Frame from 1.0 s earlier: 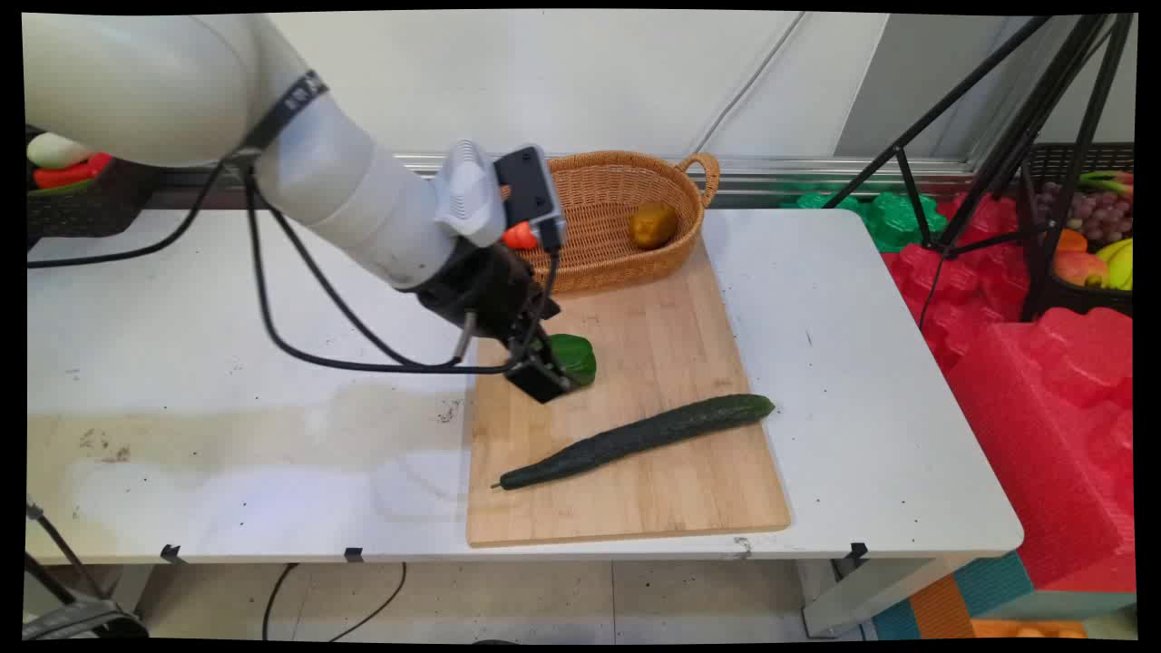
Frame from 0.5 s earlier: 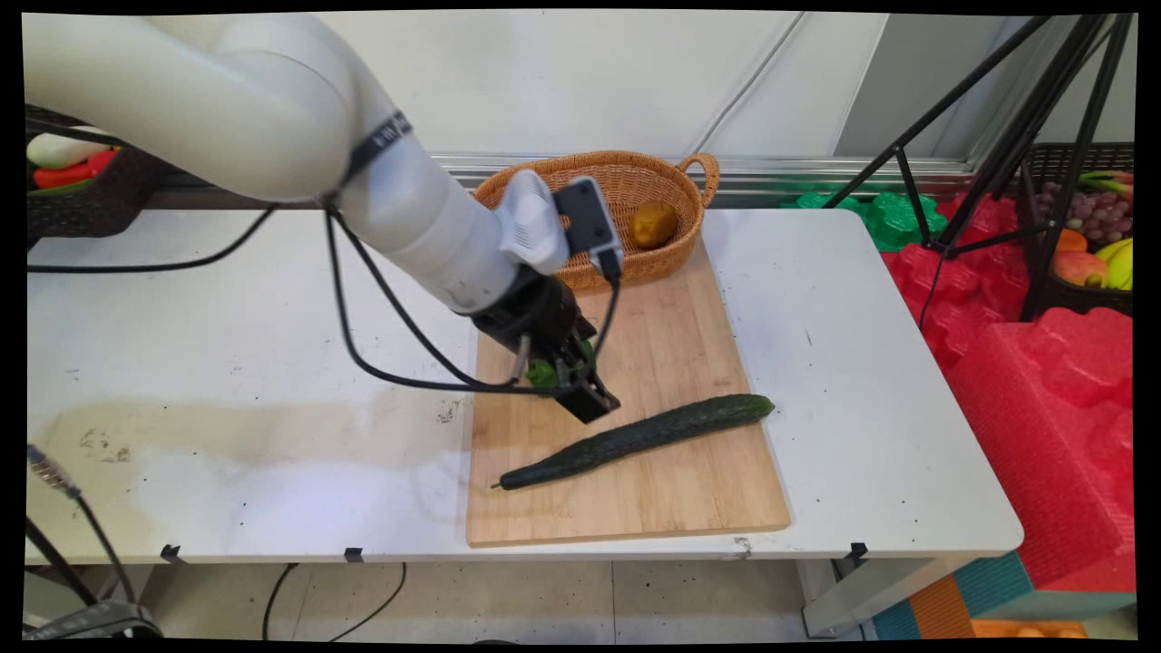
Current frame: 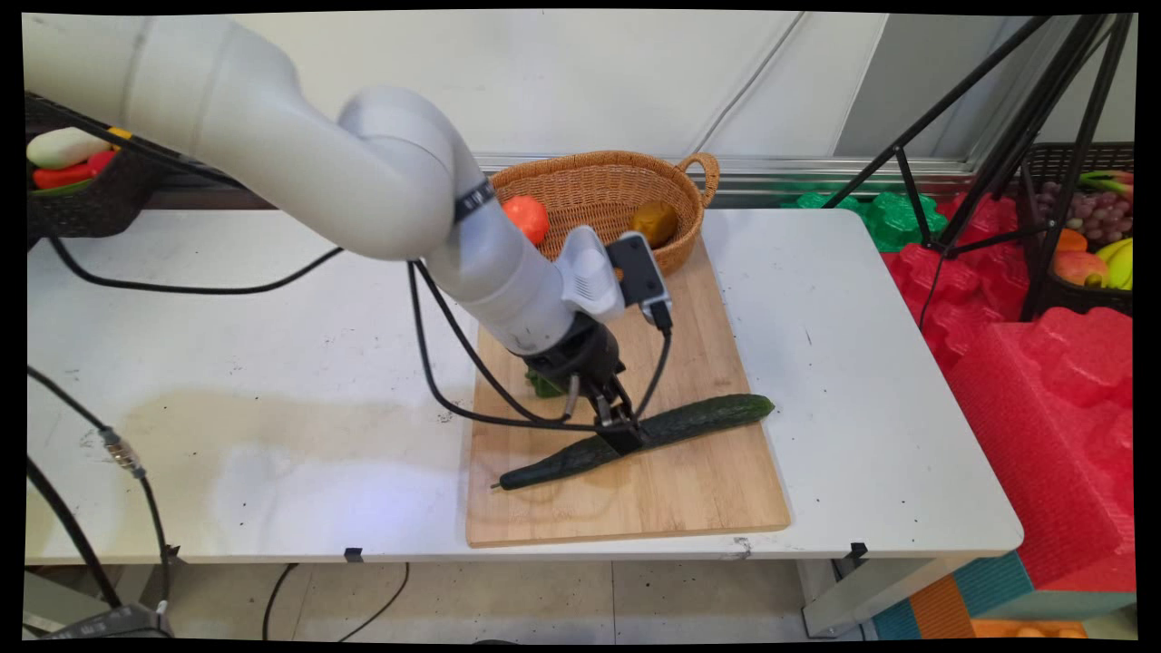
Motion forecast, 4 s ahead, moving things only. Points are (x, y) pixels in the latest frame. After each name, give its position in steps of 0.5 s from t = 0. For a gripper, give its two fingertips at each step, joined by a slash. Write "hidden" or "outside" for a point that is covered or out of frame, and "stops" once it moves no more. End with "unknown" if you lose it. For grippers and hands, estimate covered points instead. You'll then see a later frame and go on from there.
long dark green cucumber: (637, 437) (637, 437) (637, 437) (639, 433) (651, 386) (642, 285) (603, 180) (569, 156) (551, 178)
black robot gripper: (631, 446)/(620, 399) (636, 451)/(626, 408) (640, 457)/(631, 417) (642, 451)/(634, 422) (653, 404)/(646, 377) (641, 304)/(632, 278) (609, 194)/(600, 171) (581, 166)/(570, 146) (568, 183)/(557, 163)

